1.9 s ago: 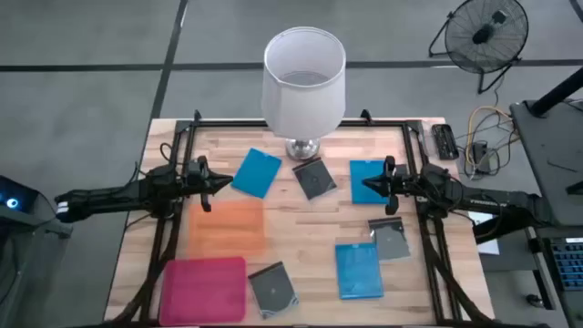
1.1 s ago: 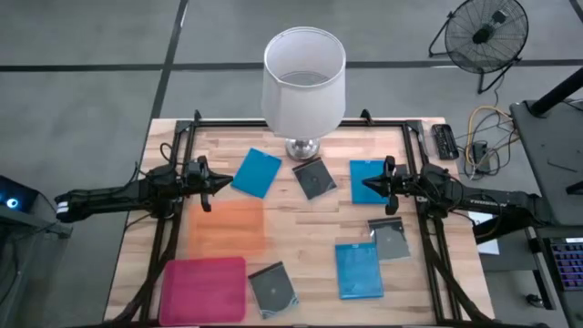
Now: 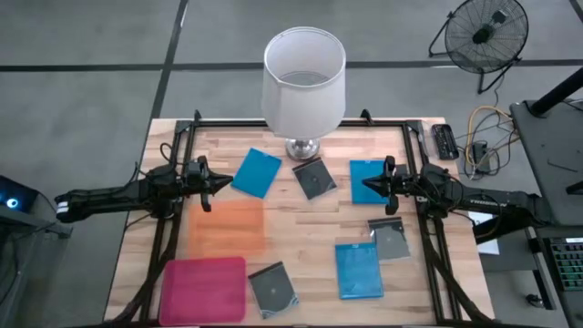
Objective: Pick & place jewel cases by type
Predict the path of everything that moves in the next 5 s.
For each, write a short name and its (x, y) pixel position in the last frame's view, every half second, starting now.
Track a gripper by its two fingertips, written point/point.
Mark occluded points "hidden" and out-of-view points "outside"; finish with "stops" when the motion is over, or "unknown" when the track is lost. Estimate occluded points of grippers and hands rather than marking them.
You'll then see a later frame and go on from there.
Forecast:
robot's left gripper: (236, 182)/(236, 182) (236, 182)/(236, 182) (236, 182)/(236, 182) (236, 180)/(236, 180) (234, 174)/(234, 174) (236, 169)/(236, 169) (241, 174)/(241, 174) (237, 169)/(237, 169) (236, 165)/(236, 165) (236, 169)/(236, 169) (233, 171)/(233, 171)
robot's right gripper: (362, 182)/(362, 182) (362, 182)/(362, 182) (362, 182)/(362, 182) (362, 180)/(362, 180) (364, 172)/(364, 172) (354, 166)/(354, 166) (336, 169)/(336, 169) (325, 183)/(325, 183) (317, 186)/(317, 186) (302, 199)/(302, 198) (296, 203)/(296, 203)

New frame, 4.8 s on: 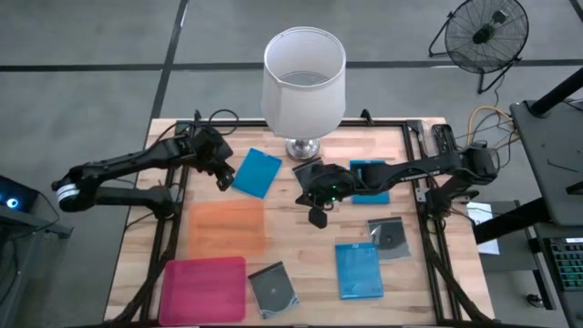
robot's left gripper: (234, 172)/(234, 172) (233, 174)/(233, 174) (233, 174)/(233, 174) (232, 174)/(232, 174) (233, 173)/(233, 173) (232, 170)/(232, 170) (232, 171)/(232, 171) (231, 168)/(231, 168) (236, 160)/(236, 160) (236, 156)/(243, 158) (235, 165)/(244, 167)
robot's right gripper: (296, 202)/(296, 202) (294, 204)/(294, 204) (295, 202)/(295, 202) (291, 199)/(291, 199) (290, 198)/(290, 197) (291, 199)/(291, 199) (284, 193)/(284, 193) stops

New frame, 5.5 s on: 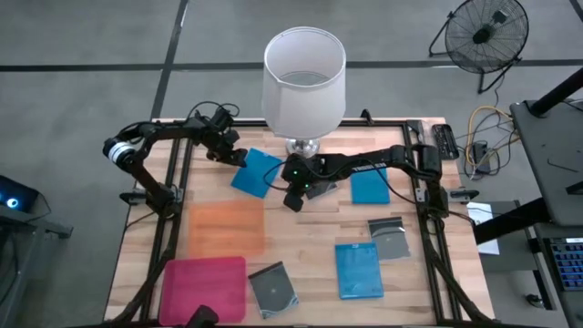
blue plastic disc case: (256, 173) (256, 173) (256, 173) (256, 173) (256, 173) (256, 173) (255, 172) (256, 170) (256, 166) (251, 161) (243, 164)
robot's left gripper: (237, 166)/(246, 168) (237, 167)/(246, 168) (238, 168)/(247, 169) (238, 169)/(247, 171) (239, 173)/(248, 174) (242, 173)/(251, 174) (244, 175)/(252, 175) (248, 175)/(251, 175) (252, 168)/(253, 168) (243, 165)/(243, 165) (239, 165)/(239, 165)
robot's right gripper: (287, 191)/(287, 191) (284, 186)/(284, 186) (278, 187)/(278, 187) (273, 186)/(273, 186) (272, 183)/(272, 183) (273, 183)/(273, 183) (272, 183)/(272, 183) (273, 183)/(273, 183) (272, 181)/(272, 181) (277, 181)/(277, 181) (282, 195)/(282, 195)

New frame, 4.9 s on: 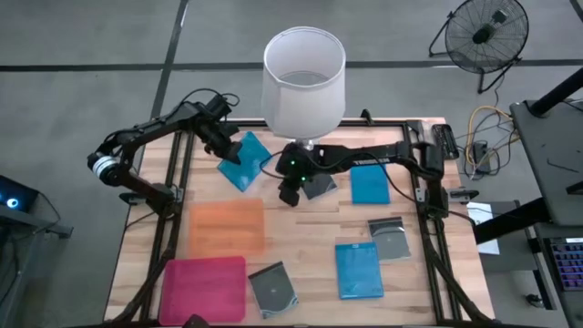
blue plastic disc case: (245, 162) (239, 167) (231, 179) (227, 204) (226, 219) (227, 226) (232, 229) stops
robot's left gripper: (240, 165)/(240, 165) (236, 169)/(236, 169) (223, 177)/(223, 177) (220, 206)/(220, 206) (221, 218)/(221, 218) (219, 226)/(219, 226) (226, 227)/(226, 227) (226, 230)/(226, 230) (225, 230)/(225, 230) (225, 225)/(225, 230) (227, 220)/(226, 226)
robot's right gripper: (279, 189)/(279, 189) (298, 212)/(298, 212) (310, 210)/(310, 210) (311, 205)/(311, 205) stops

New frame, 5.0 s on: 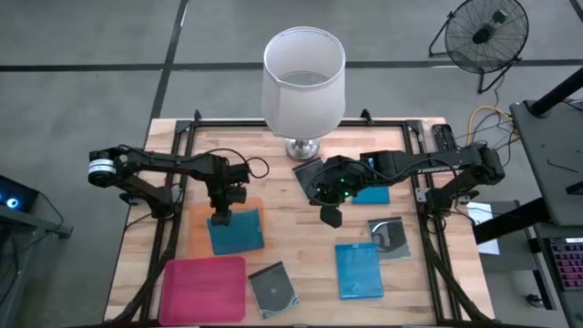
robot's left gripper: (227, 220)/(226, 225) (225, 216)/(225, 221) (232, 208)/(231, 214) (263, 207)/(263, 211) (285, 200)/(285, 200) (308, 204)/(308, 204) (331, 203)/(331, 203) (361, 196)/(361, 196) (357, 186)/(358, 186) (358, 171)/(358, 171) (349, 178)/(349, 178)
robot's right gripper: (310, 204)/(311, 204) (311, 204)/(311, 204) (311, 204)/(311, 204) (319, 203)/(319, 203) (338, 188)/(338, 188) (359, 181)/(359, 181) (364, 182)/(364, 182) (373, 183)/(373, 183) (375, 184)/(375, 184) (377, 181)/(377, 181) (390, 180)/(390, 180)

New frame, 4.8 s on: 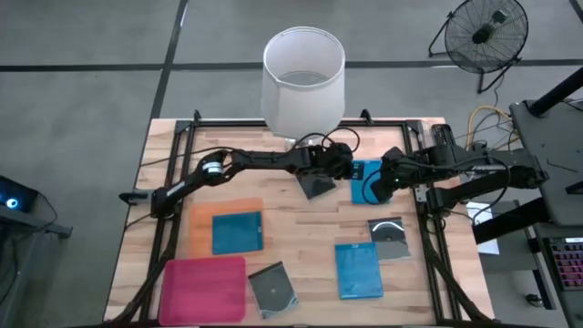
robot's left gripper: (353, 173)/(353, 173) (348, 178)/(348, 178) (346, 176)/(346, 176) (347, 174)/(347, 174) (349, 172)/(349, 172) (349, 172)/(349, 172) (345, 175)/(345, 175) (345, 177)/(348, 177) (345, 179)/(353, 179) (347, 178)/(355, 178) (341, 185)/(349, 185)
robot's right gripper: (384, 180)/(384, 180) (397, 187)/(397, 187) (403, 190)/(403, 190) (399, 189)/(399, 189) (395, 180)/(395, 180) (396, 173)/(396, 173) (394, 178)/(394, 178) stops

